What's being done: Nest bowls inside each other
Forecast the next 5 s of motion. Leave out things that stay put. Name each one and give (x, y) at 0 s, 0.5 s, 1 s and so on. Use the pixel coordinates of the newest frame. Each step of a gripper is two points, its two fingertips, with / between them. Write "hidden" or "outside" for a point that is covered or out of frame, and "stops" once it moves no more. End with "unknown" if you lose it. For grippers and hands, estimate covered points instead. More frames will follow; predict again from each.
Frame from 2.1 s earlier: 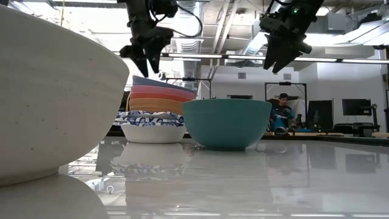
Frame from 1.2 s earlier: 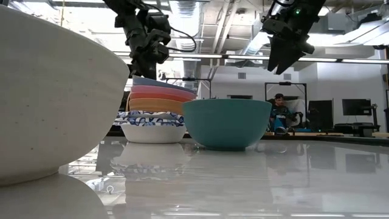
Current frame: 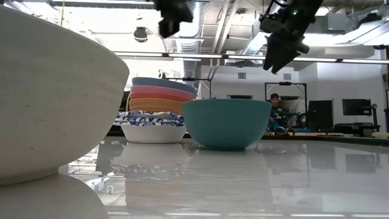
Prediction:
teal bowl: (227, 123) (227, 123) (227, 123) (223, 123) (215, 110) (202, 79) (189, 47) (164, 33) (122, 44) (136, 47) (149, 51)
robot's left gripper: (192, 22)/(193, 20) (211, 4)/outside (212, 66)/(202, 59) (197, 113)/(189, 112) (191, 123)/(190, 124) (218, 80)/(218, 80) (206, 45)/(206, 45) (162, 20)/(162, 20) (135, 38)/(135, 38) (155, 64)/(155, 64) (163, 68)/(163, 68)
robot's right gripper: (264, 69)/(272, 72) (263, 70)/(271, 73) (265, 70)/(272, 73) (265, 71)/(273, 74) (267, 72)/(275, 74) (274, 74)/(281, 76) (282, 64)/(291, 67) (282, 65)/(291, 67) (278, 63)/(287, 66) (274, 60)/(282, 64) (274, 60)/(283, 64)

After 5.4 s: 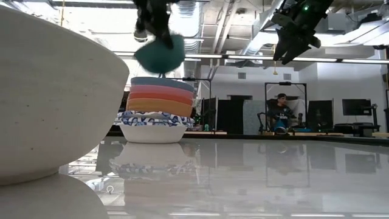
teal bowl: (160, 54) (164, 56) (165, 64) (166, 73) (164, 78) (164, 78) (165, 78) (165, 80) (165, 83) stops
robot's left gripper: (172, 49)/(172, 49) (167, 47)/(167, 47) (165, 62)/(165, 62) (164, 71)/(164, 71) (157, 76)/(157, 76) (156, 77)/(152, 75) (160, 67)/(156, 64) (171, 31)/(170, 32) (168, 39)/(168, 39) (158, 65)/(158, 65) (166, 39)/(166, 39)

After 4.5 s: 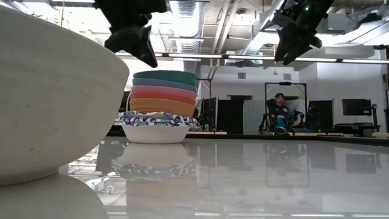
off-white bowl: (49, 96) (49, 96) (49, 96) (49, 96) (49, 96) (49, 96) (49, 96) (49, 96) (49, 96) (49, 96) (34, 83)
robot's left gripper: (158, 65)/(158, 65) (166, 39)/(166, 39) outside outside outside outside outside (45, 36)/(34, 10) (47, 63)/(36, 42) (29, 88)/(15, 70) (14, 105)/(11, 102)
robot's right gripper: (275, 61)/(284, 64) (275, 61)/(284, 64) (273, 60)/(282, 63) (222, 30)/(225, 41) (193, 58)/(197, 66) (192, 63)/(197, 71) (215, 15)/(218, 27) (223, 17)/(227, 28) (224, 21)/(228, 31) stops

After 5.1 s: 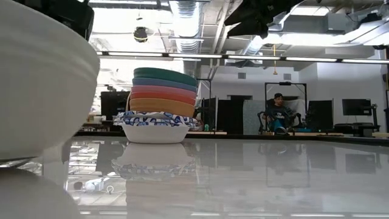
off-white bowl: (32, 80) (62, 63) (123, 19) (172, 20) (168, 47) (172, 64) (169, 69) (166, 73) stops
robot's left gripper: (15, 105)/(14, 104) (58, 83)/(58, 83) (118, 35)/(118, 35) (157, 26)/(157, 26) (151, 45)/(151, 45) (155, 62)/(155, 62) (151, 64)/(151, 64) (148, 65)/(154, 63) (160, 46)/(165, 43) (167, 34)/(167, 34) (167, 44)/(167, 44)
robot's right gripper: (225, 23)/(229, 34) (225, 23)/(229, 34) (231, 39)/(238, 47) (233, 43)/(240, 50) (236, 48)/(243, 54) (237, 50)/(244, 56) stops

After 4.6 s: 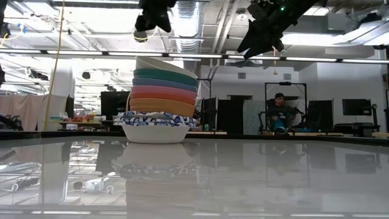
robot's left gripper: (170, 32)/(170, 32) (170, 47)/(170, 47) (159, 63)/(159, 63) (159, 64)/(159, 64) (159, 22)/(159, 22) (147, 12)/(147, 12) (141, 15)/(141, 15) outside outside outside outside
robot's right gripper: (238, 51)/(245, 57) (239, 52)/(245, 58) (240, 55)/(247, 60) (241, 55)/(248, 61) (212, 20)/(215, 33) (181, 35)/(183, 46) (177, 60)/(180, 68) outside outside outside outside

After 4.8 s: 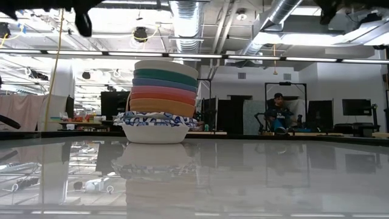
robot's left gripper: outside (109, 21)/(109, 21) (107, 34)/(107, 34) (100, 28)/(100, 28) (91, 46)/(91, 46) (73, 52)/(73, 52) (80, 52)/(80, 52) (97, 60)/(97, 60) (93, 75)/(93, 75) (93, 75)/(93, 75) (91, 56)/(91, 56)
robot's right gripper: outside (317, 0)/(306, 18) (310, 25)/(300, 41) (309, 28)/(300, 40) (307, 53)/(299, 62) (308, 55)/(299, 64) stops

